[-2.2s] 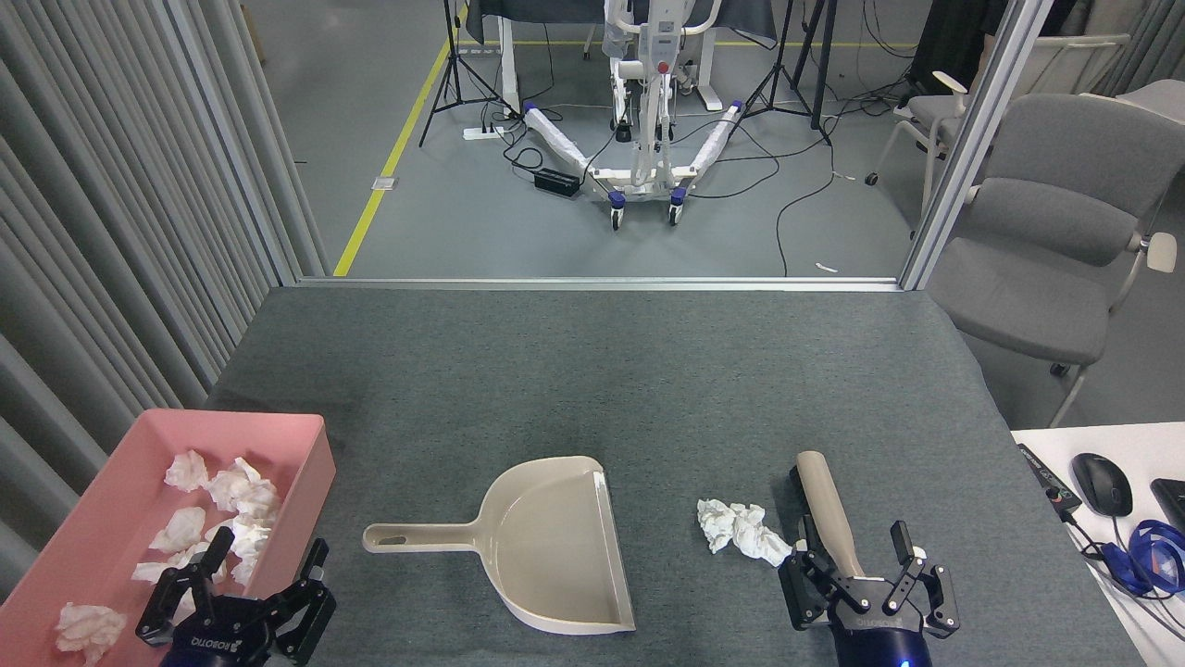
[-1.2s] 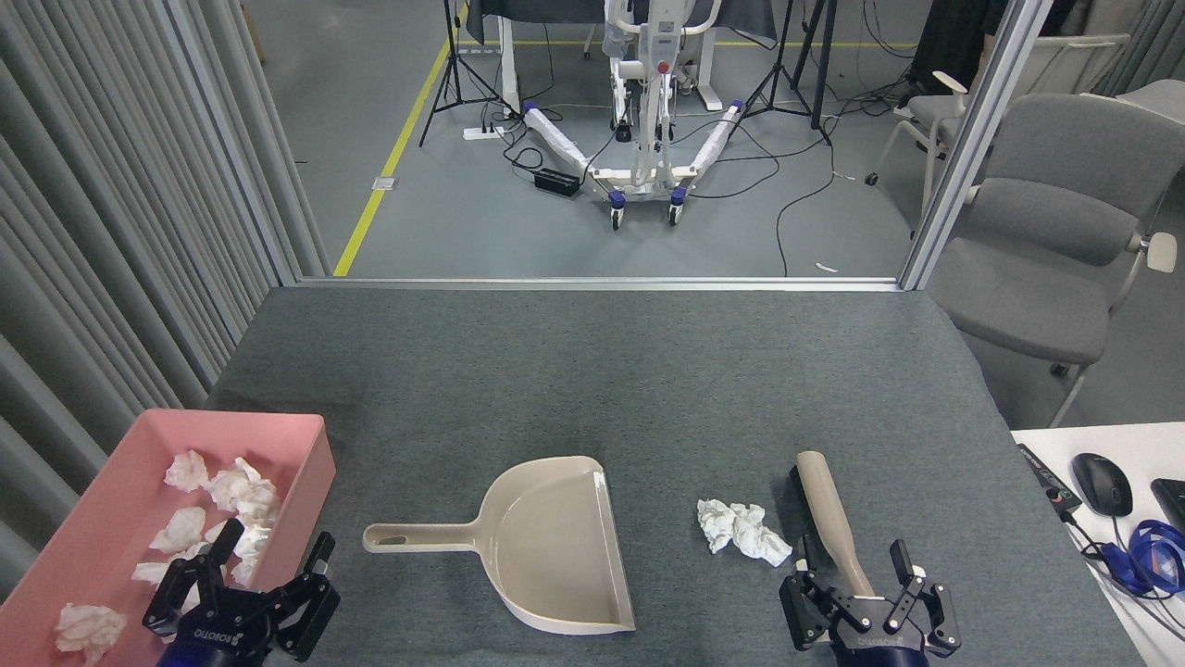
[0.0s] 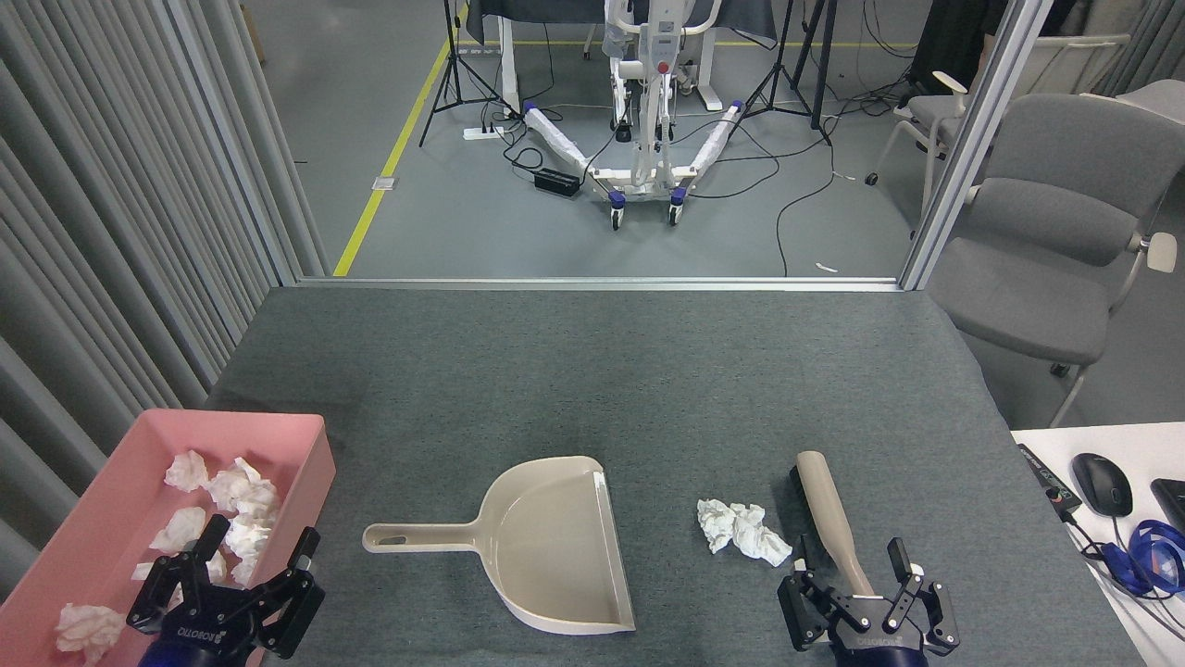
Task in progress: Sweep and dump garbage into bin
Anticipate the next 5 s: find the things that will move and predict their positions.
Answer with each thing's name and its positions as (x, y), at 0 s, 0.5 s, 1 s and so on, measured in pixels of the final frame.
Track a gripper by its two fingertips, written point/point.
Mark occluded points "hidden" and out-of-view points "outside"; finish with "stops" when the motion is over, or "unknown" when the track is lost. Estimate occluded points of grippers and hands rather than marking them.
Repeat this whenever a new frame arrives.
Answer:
robot's left gripper: (216, 516)/(301, 525) (223, 520)/(308, 527) (231, 529)/(314, 536) (384, 531)/(445, 532) (402, 569)/(431, 544) (392, 574)/(407, 536) (384, 561)/(395, 527) (393, 549)/(402, 518) (398, 539)/(406, 513) (395, 535)/(402, 513) (398, 527)/(401, 518)
robot's right gripper: (893, 540)/(808, 536) (894, 540)/(809, 537) (893, 539)/(808, 535) (895, 540)/(810, 537) (902, 553)/(816, 550) (921, 580)/(835, 577) (921, 605)/(836, 601) (919, 621)/(835, 616) (916, 617)/(834, 611) (902, 608)/(848, 604) (874, 595)/(868, 595)

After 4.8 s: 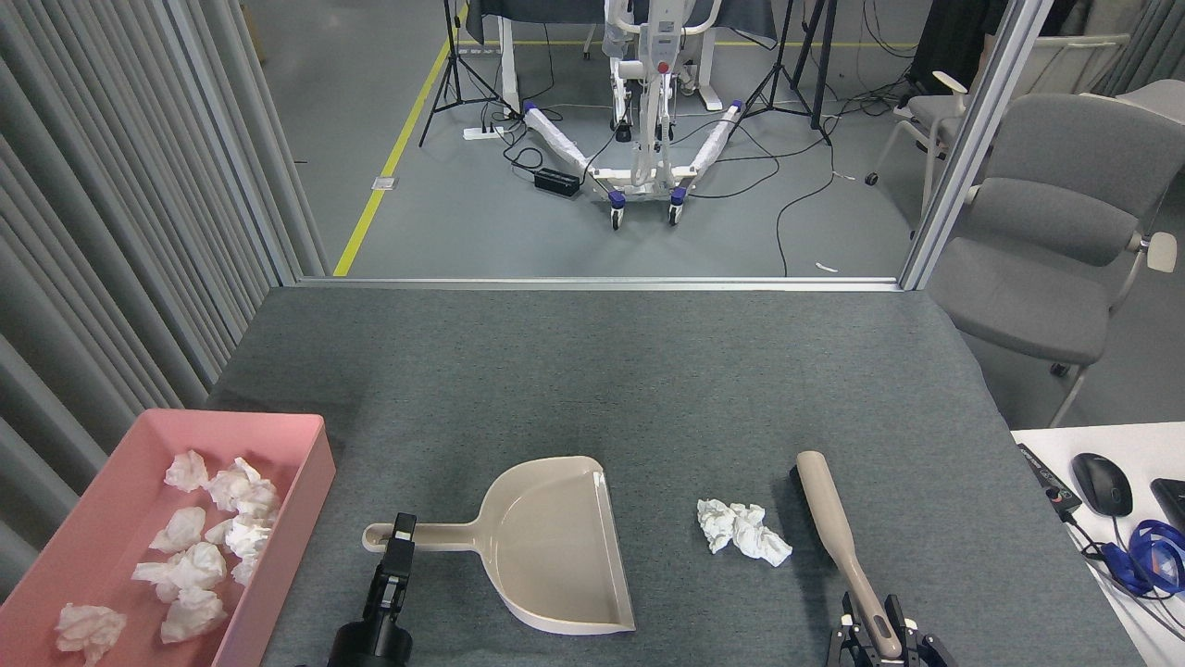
beige dustpan: (533, 543) (533, 543) (533, 543) (533, 542) (532, 540) (511, 499) (415, 438) (217, 450) (64, 465) (0, 459) (80, 439)
beige hand brush: (837, 541) (833, 543) (795, 566) (676, 554) (625, 517) (749, 484) (814, 490) (826, 504) (824, 513) stops
crumpled white tissue: (718, 522) (718, 522) (715, 522) (601, 553) (532, 548) (498, 510) (405, 456) (204, 473) (52, 493) (71, 527) (170, 574)
crumpled white tissue: (759, 537) (759, 537) (748, 536) (625, 547) (547, 570) (512, 536) (420, 477) (223, 489) (77, 515) (134, 525) (182, 525)
robot's left gripper: (396, 530)/(400, 516) (401, 527)/(402, 524) (399, 525)/(400, 524) (398, 525)/(398, 524) (397, 520)/(398, 518) (371, 499)/(370, 496) (260, 456)/(259, 455) (6, 494)/(6, 493) outside outside outside
robot's right gripper: (886, 597)/(862, 595) (866, 595)/(866, 595) (839, 630)/(839, 630) (664, 608)/(664, 608) (620, 579)/(620, 579) (796, 533)/(796, 533) (854, 540)/(854, 540) (858, 554)/(858, 554) (889, 567)/(832, 564) (905, 570)/(833, 564) (909, 565)/(835, 560)

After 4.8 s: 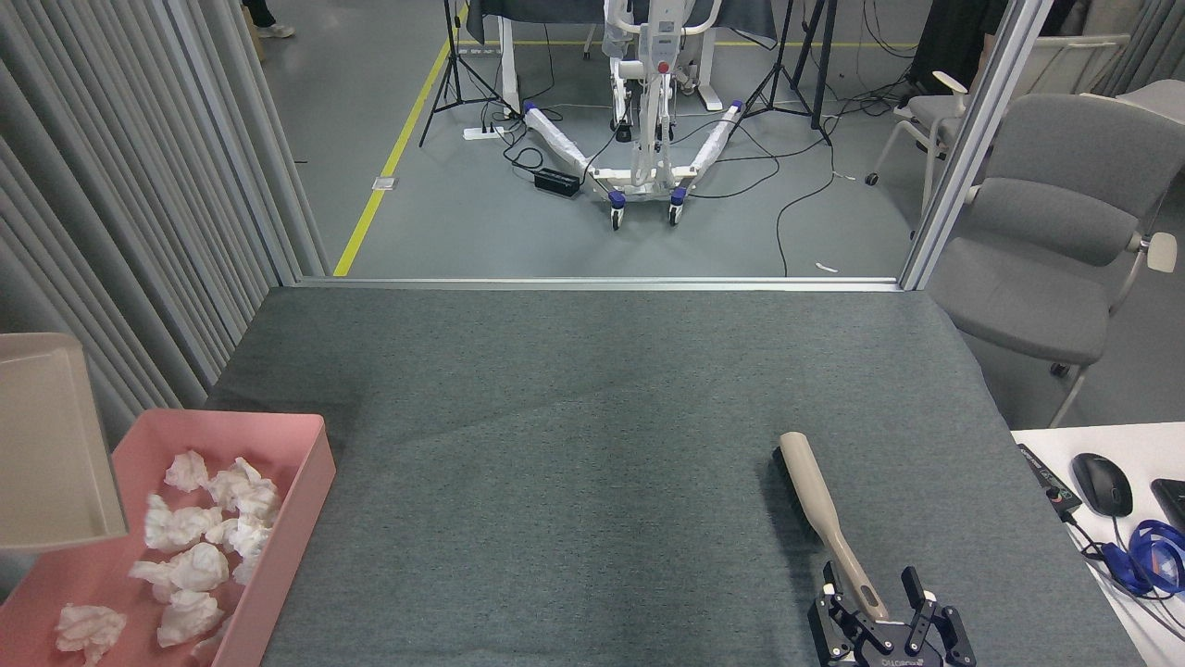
beige dustpan: (0, 448) (218, 422) (410, 452) (548, 516) (560, 512) (558, 521) stops
robot's left gripper: outside outside (334, 454)/(334, 454) (411, 488)/(411, 488) (423, 487)/(423, 487) (420, 521)/(432, 482) (405, 554)/(420, 512) (358, 545)/(436, 541) (289, 485)/(370, 504) (254, 517)/(338, 528) (254, 502)/(338, 514)
robot's right gripper: (909, 570)/(836, 564) (912, 548)/(831, 543) (910, 535)/(829, 530) (910, 535)/(827, 532) (916, 523)/(832, 519) (928, 522)/(842, 516) stops

